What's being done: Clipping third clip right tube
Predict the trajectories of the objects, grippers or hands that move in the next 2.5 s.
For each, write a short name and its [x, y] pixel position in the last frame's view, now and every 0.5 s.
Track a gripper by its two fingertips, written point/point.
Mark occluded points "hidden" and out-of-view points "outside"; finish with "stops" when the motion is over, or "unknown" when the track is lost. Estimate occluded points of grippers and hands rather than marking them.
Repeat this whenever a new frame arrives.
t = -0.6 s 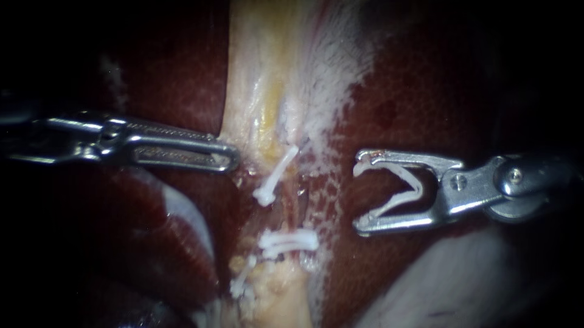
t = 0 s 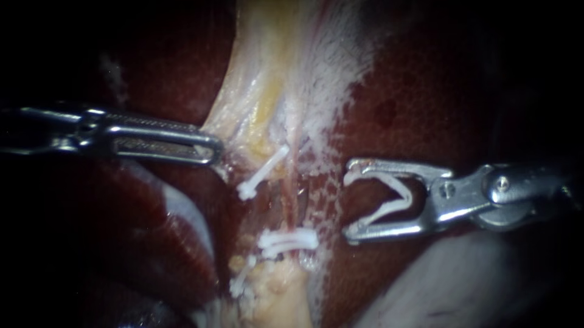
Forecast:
white surgical clip: [381, 200] [349, 210] [313, 214] [289, 216] stops
gallbladder with clipped duct: [272, 84] [263, 88] [260, 92] stops
left gripper: [221, 154]/[218, 145] [197, 156]/[194, 146] [195, 169]/[191, 158] stops
right gripper: [348, 165]/[346, 237] [320, 181]/[313, 241] [289, 187]/[277, 246] [265, 195]/[253, 244] [257, 203]/[249, 240] [255, 208]/[253, 227]

